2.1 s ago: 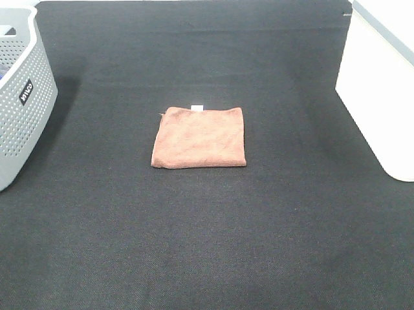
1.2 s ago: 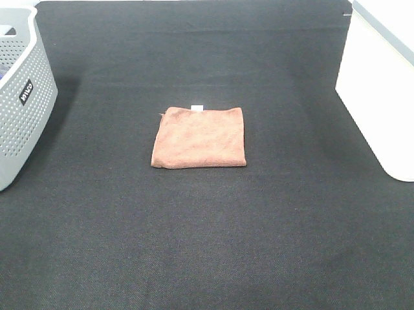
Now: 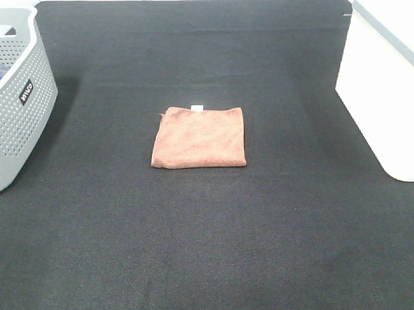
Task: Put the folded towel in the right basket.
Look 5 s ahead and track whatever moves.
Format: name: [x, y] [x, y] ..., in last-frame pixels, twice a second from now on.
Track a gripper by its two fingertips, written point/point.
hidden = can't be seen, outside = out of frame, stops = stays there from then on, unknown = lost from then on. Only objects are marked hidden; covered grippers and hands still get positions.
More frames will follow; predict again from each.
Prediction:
black robot gripper: outside outside outside outside outside outside outside [324, 20]/[375, 19] [261, 65]/[303, 69] [234, 110]/[270, 119] [223, 130]/[254, 138]

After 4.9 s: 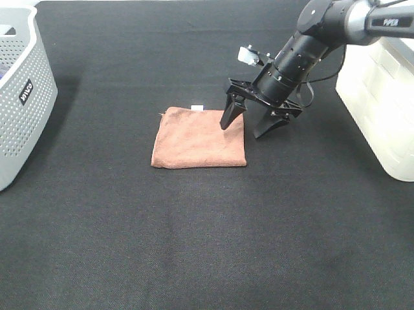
folded orange towel: [199, 138] [199, 138] [199, 136] [226, 92] [271, 35] [298, 6] hidden hidden hidden hidden hidden
black robot gripper: [223, 129]/[256, 138] [223, 131]/[248, 141] [226, 127]/[232, 128] [232, 66]/[236, 66] outside outside outside outside outside outside outside

